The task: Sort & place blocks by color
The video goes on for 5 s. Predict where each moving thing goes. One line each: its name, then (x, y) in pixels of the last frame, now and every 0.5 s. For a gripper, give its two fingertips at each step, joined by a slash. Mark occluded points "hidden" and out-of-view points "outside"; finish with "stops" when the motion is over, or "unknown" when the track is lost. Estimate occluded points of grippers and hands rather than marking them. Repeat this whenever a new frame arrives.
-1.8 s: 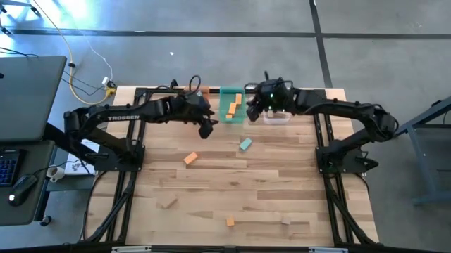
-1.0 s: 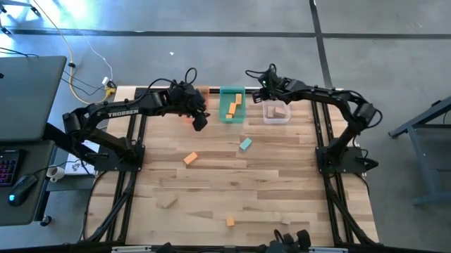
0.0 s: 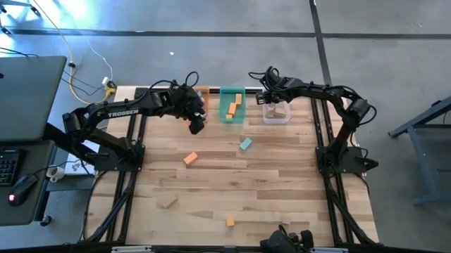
orange rectangular block: (190, 158) (190, 158) (190, 158) (190, 158) (190, 158) (190, 158) hidden hidden hidden hidden (210, 137)
robot's left gripper: (201, 111)/(205, 119) (194, 122)/(198, 129) (194, 135)/(199, 141) (194, 146)/(200, 153) (192, 154)/(197, 160) (186, 155)/(192, 161) (186, 156)/(192, 162) (186, 157)/(190, 162) (191, 157)/(192, 160) (202, 149)/(202, 151) (208, 142)/(207, 143)
robot's right gripper: (268, 99)/(273, 98) (266, 98)/(275, 97) (261, 92)/(269, 89) (259, 99)/(267, 94) (257, 104)/(264, 98) (256, 106)/(263, 100) (255, 105)/(263, 100) (255, 105)/(263, 99) (249, 110)/(255, 104) (229, 117)/(232, 111) (219, 127)/(217, 119)

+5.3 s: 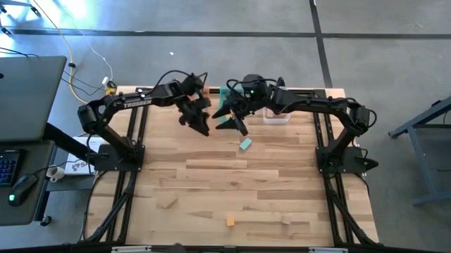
orange rectangular block: (211, 131) (213, 123) (214, 122) (222, 118) (231, 109) (234, 104) (234, 103) (229, 104) stops
robot's left gripper: (210, 135)/(209, 136) (213, 128)/(210, 127) (214, 127)/(211, 127) (222, 111)/(219, 113) (219, 93)/(220, 96) (220, 88)/(221, 93) (220, 87)/(221, 93) (212, 96)/(215, 101) (205, 94)/(208, 100) (204, 95)/(207, 101) (205, 98)/(208, 105)
robot's right gripper: (216, 128)/(213, 119) (215, 128)/(212, 119) (214, 124)/(213, 122) (219, 121)/(219, 120) (230, 98)/(231, 96) (234, 91)/(235, 90) (229, 94)/(230, 94) (227, 97)/(232, 94) (234, 118)/(237, 113) (242, 142)/(240, 134) (247, 146)/(244, 138)

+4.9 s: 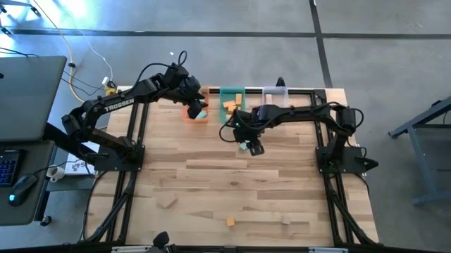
teal rectangular block: (245, 144) (245, 144) (245, 144) (245, 144) (237, 139) (228, 133) (219, 121) (211, 107) (210, 107) hidden hidden
robot's right gripper: (247, 146)/(245, 138) (246, 148)/(243, 140) (251, 144)/(246, 137) (249, 146)/(246, 141) (248, 145)/(247, 142) (236, 140)/(235, 136) (227, 124)/(227, 120) (220, 110)/(220, 106) (218, 110)/(219, 105) stops

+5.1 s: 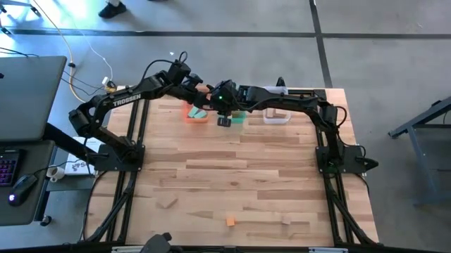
teal rectangular block: hidden (208, 105) (199, 100) (198, 97) (199, 99) (189, 110) stops
robot's left gripper: (210, 103)/(211, 103) (205, 102)/(206, 103) (191, 97)/(192, 97) (191, 101)/(193, 102) (193, 103)/(195, 106) (187, 90)/(192, 96) (186, 90)/(191, 97) (179, 109)/(183, 115) (173, 126)/(177, 132) (167, 151)/(172, 158) (162, 174)/(167, 181)
robot's right gripper: (217, 108)/(217, 103) (218, 113)/(220, 104) (220, 114)/(223, 105) (218, 117)/(223, 109) (217, 117)/(223, 109) (217, 126)/(221, 118) (219, 145)/(223, 137) (223, 175)/(224, 163) (227, 200)/(224, 187) (226, 200)/(224, 187) (225, 196)/(224, 183)

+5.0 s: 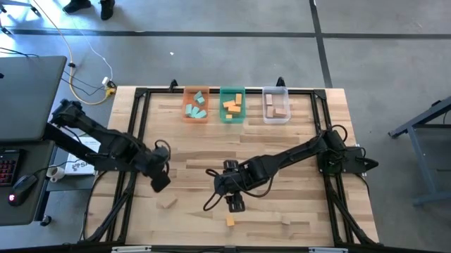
long plain wooden block: (168, 201) hidden hidden hidden hidden hidden hidden (184, 151) (190, 142) (196, 134) (199, 131)
robot's left gripper: (162, 174)/(167, 181) (161, 184)/(167, 193) (163, 194)/(169, 204) (164, 199)/(170, 209) (164, 203)/(165, 207) (169, 200)/(170, 204) (180, 178)/(180, 183) (185, 155)/(185, 160) (192, 141)/(192, 146) (198, 136)/(197, 141) (201, 134)/(200, 139)
robot's right gripper: (225, 196)/(224, 183) (224, 193)/(223, 180) (227, 191)/(226, 178) (227, 191)/(226, 178) (228, 191)/(227, 178) (223, 188)/(222, 175) (216, 176)/(216, 164) (203, 159)/(204, 148) (194, 143)/(195, 131) (194, 140)/(195, 129) (196, 136)/(196, 130)

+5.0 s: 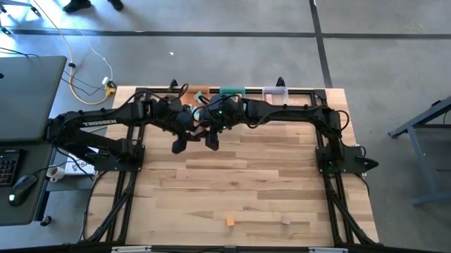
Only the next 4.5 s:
long plain wooden block: (199, 131) (199, 129) hidden hidden (273, 95) (277, 98) stops
robot's left gripper: (201, 134)/(200, 139) (201, 127)/(201, 134) (197, 113)/(199, 121) (192, 104)/(195, 111) (191, 101)/(194, 109) (190, 101)/(194, 108) (189, 99)/(193, 106) (188, 99)/(192, 106) (188, 99)/(192, 106) (185, 102)/(189, 109)
robot's right gripper: (196, 136)/(196, 130) (200, 134)/(201, 129) (224, 125)/(226, 121) (250, 106)/(253, 102) (265, 93)/(269, 90) (272, 99)/(275, 96) (273, 100)/(279, 96) (263, 104)/(270, 100) (250, 129)/(256, 123) (243, 157)/(246, 149)

